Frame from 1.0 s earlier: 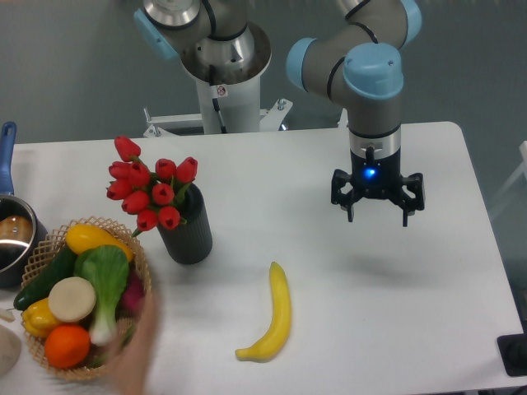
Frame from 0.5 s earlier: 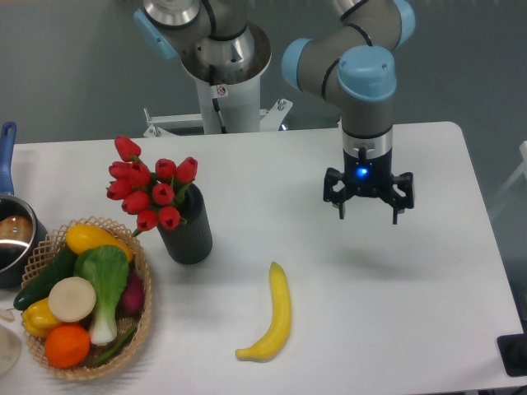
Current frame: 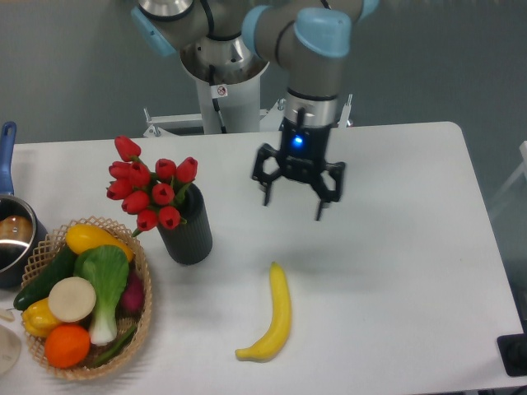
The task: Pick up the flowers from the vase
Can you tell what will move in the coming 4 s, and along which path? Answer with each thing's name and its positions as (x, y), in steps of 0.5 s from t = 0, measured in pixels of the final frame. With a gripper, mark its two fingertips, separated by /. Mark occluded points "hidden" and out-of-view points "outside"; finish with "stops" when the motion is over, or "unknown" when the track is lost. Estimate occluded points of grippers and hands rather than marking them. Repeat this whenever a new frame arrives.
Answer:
red tulip bouquet: (152, 188) (152, 188) (151, 189) (146, 192) (141, 188) (146, 169) (216, 170) (286, 171) (352, 198)
gripper: (322, 217)/(274, 205) (234, 184)/(189, 163) (194, 200)/(156, 173) (180, 211)/(143, 181) (163, 192)/(163, 192) (164, 171)/(164, 171) (182, 137)/(182, 137) (254, 128)/(254, 128) (367, 190)/(367, 190)

